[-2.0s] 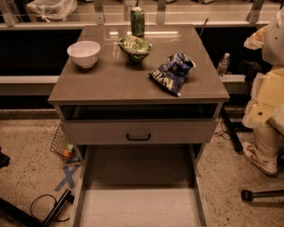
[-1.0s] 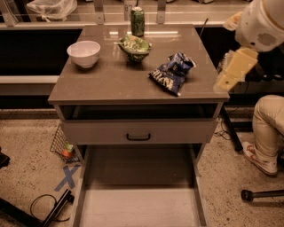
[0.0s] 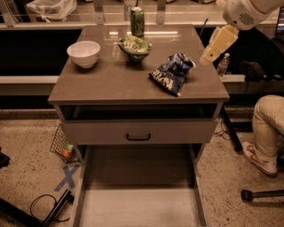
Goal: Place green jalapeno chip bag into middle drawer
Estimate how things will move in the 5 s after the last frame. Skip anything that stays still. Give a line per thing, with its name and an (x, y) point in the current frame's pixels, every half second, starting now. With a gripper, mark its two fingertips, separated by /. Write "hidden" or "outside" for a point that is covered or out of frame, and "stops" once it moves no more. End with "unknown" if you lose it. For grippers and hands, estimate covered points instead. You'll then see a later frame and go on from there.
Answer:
green jalapeno chip bag: (135, 48) (135, 48) (135, 48) (135, 48) (135, 48) (133, 49) (129, 51) stops
robot gripper with yellow fingers: (203, 63)/(202, 59) (181, 56)/(180, 52) (158, 43)/(158, 40) (141, 45)/(141, 41) (127, 51)/(127, 46) (125, 54)/(124, 48) (119, 64)/(115, 54) (120, 60)/(118, 52) (122, 56)/(121, 51) stops

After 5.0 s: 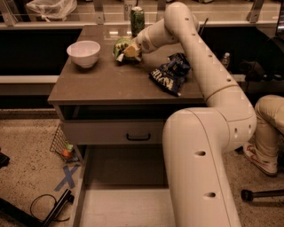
green jalapeno chip bag: (127, 50) (135, 23) (150, 4) hidden hidden (177, 3) (188, 32) (198, 56) (196, 70) (184, 126) (173, 173)
robot gripper with yellow fingers: (122, 55)/(122, 51) (131, 24)/(131, 20) outside outside outside outside (195, 39)/(197, 32) (204, 62)/(205, 55) (201, 76)/(202, 69) (190, 133)/(192, 126) (178, 180)/(180, 173)

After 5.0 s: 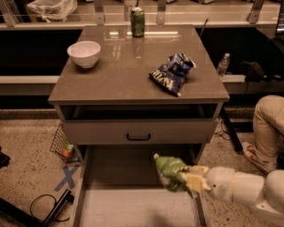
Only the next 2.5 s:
green jalapeno chip bag: (173, 173) (160, 187) (149, 196) (149, 196) (149, 203) (150, 210)
robot gripper with yellow fingers: (178, 180)/(180, 173) (165, 190)/(166, 184) (153, 198)/(154, 192) (153, 198)/(154, 192) (150, 201)/(156, 188) (147, 204)/(159, 185)

